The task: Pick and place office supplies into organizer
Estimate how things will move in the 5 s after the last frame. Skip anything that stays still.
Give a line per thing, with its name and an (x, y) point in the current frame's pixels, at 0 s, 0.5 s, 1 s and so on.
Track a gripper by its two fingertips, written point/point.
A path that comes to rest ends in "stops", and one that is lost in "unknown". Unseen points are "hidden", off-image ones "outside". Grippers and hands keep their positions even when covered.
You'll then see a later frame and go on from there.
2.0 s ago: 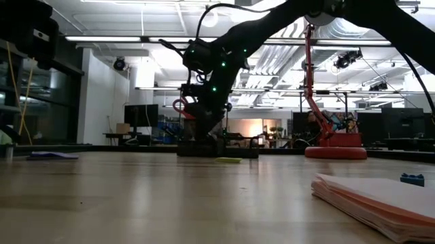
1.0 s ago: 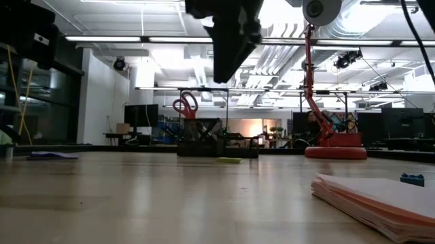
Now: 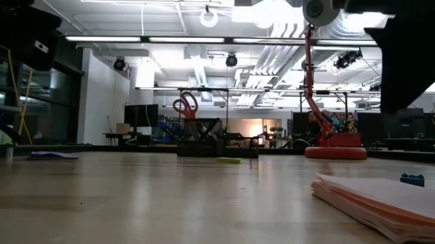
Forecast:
robot's left gripper: (58, 18)/outside (63, 18)/outside outside outside outside outside outside outside outside outside outside
robot's right gripper: (388, 114)/(398, 108) (412, 128)/(432, 124) (351, 117)/(378, 121) (367, 165)/(389, 169) (381, 160)/(388, 161) (408, 171)/(422, 172) (417, 182)/outside outside (372, 98)/(375, 98) (265, 87)/(265, 95) (342, 39)/(340, 44)

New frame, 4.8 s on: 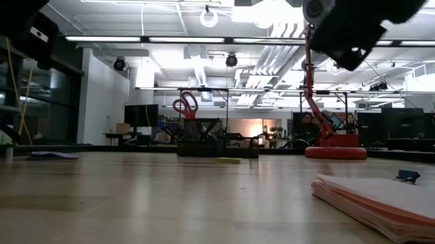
blue binder clip: (407, 177) (407, 177) (407, 177) (407, 177) (406, 177) (402, 177) (360, 157) (274, 108) (218, 83) (215, 105) (211, 127)
robot's left gripper: outside outside outside (62, 11)/outside (62, 13)/outside (62, 15)/outside (62, 22)/(38, 2) (64, 25)/(43, 6) (61, 25)/(38, 5) (55, 24)/(29, 2) (56, 25)/(30, 3)
robot's right gripper: (311, 41)/(309, 47) (370, 57)/(369, 60) (424, 138)/(403, 142) (409, 157)/(388, 156) (425, 182)/(401, 180) (421, 182)/(398, 180) (380, 171)/(374, 171) (261, 101)/(261, 103) (201, 91)/(203, 92) (197, 115)/(199, 115) (207, 135)/(209, 135)

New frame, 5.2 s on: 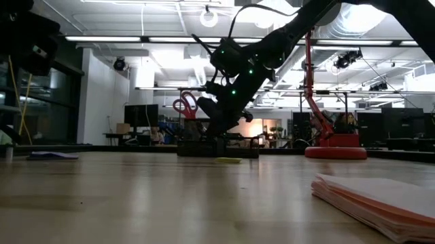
yellow sticky note pad: (228, 160) (228, 160) (228, 160) (228, 160) (228, 160) (228, 160) (228, 160) (228, 160) (228, 160) (223, 159) (214, 159)
robot's left gripper: (57, 24)/(32, 3) (57, 26)/(32, 5) (57, 29)/(31, 9) (56, 34)/(31, 14) (57, 34)/(33, 15) (55, 37)/(29, 18) (55, 37)/(30, 18) (55, 39)/(30, 20) (54, 42)/(29, 23) (55, 43)/(31, 24) (56, 44)/(32, 26)
robot's right gripper: (208, 137)/(209, 137) (206, 137)/(209, 137) (199, 133)/(205, 134) (202, 142)/(209, 141) (200, 139)/(207, 138) (212, 146)/(227, 145) (222, 153)/(235, 151) (218, 157)/(231, 156) (225, 162)/(234, 163) (229, 163)/(233, 164) (228, 161)/(230, 161)

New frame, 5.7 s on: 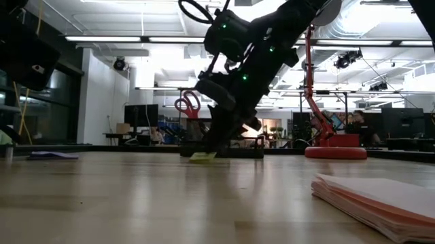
yellow sticky note pad: (203, 157) (201, 157) (200, 158) (198, 159) (198, 159) (198, 159) (198, 150) (199, 132) (203, 128) (206, 134) (205, 139)
robot's left gripper: (58, 53)/(37, 37) (61, 56)/(41, 41) (61, 56)/(41, 41) (61, 57)/(41, 42) (63, 62)/(44, 48) (65, 64)/(47, 50) (65, 64)/(48, 50) (68, 64)/(51, 50) stops
robot's right gripper: (206, 153)/(206, 153) (203, 151)/(203, 151) (203, 150)/(203, 150) (194, 143)/(194, 143) (177, 129)/(189, 135) (193, 159)/(206, 161) (199, 160)/(199, 160) (191, 129)/(192, 129) (208, 129)/(209, 129) (205, 133)/(206, 133) (203, 134)/(206, 133)

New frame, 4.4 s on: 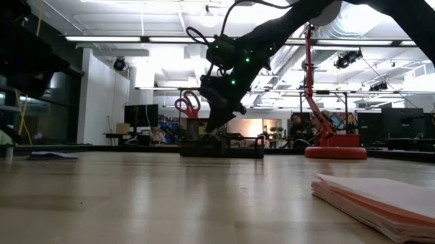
yellow sticky note pad: (207, 134) (205, 137) (205, 143) hidden hidden hidden hidden hidden hidden hidden hidden
pink sticky note pad: (385, 205) (385, 205) (385, 205) (385, 205) (385, 205) (385, 205) (385, 205) (387, 208) (380, 207) (368, 204) (355, 197)
robot's left gripper: (68, 64)/(53, 50) (69, 64)/(54, 50) (69, 66)/(54, 53) (72, 61)/(58, 47) (80, 60)/(71, 47) (81, 62)/(73, 48) (79, 66)/(71, 53) (79, 70)/(71, 58) (80, 73)/(73, 61) (80, 73)/(73, 61) (80, 77)/(74, 66)
robot's right gripper: (207, 132)/(208, 132) (204, 134)/(207, 134) (196, 131)/(202, 130) (202, 117)/(206, 118) (302, 103)/(297, 107) (380, 34)/(350, 61) outside/(431, 149) outside outside outside (336, 99)/(336, 99)

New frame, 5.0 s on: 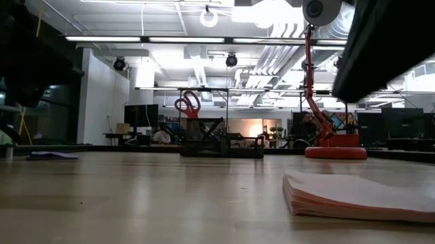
pink sticky note pad: (355, 197) (355, 197) (362, 203) (361, 201) (356, 189) (356, 189) (356, 189) (356, 190) (357, 197) (354, 190) (285, 139)
robot's right gripper: (336, 99)/(336, 99) (360, 186)/(337, 169) outside/(357, 216) (367, 235)/(365, 233) (355, 156)/(355, 156) (432, 157)/(396, 147) (339, 162)/(319, 147) (341, 199)/(319, 176) (358, 238)/(334, 216) (323, 200)/(323, 200) (271, 108)/(271, 108)

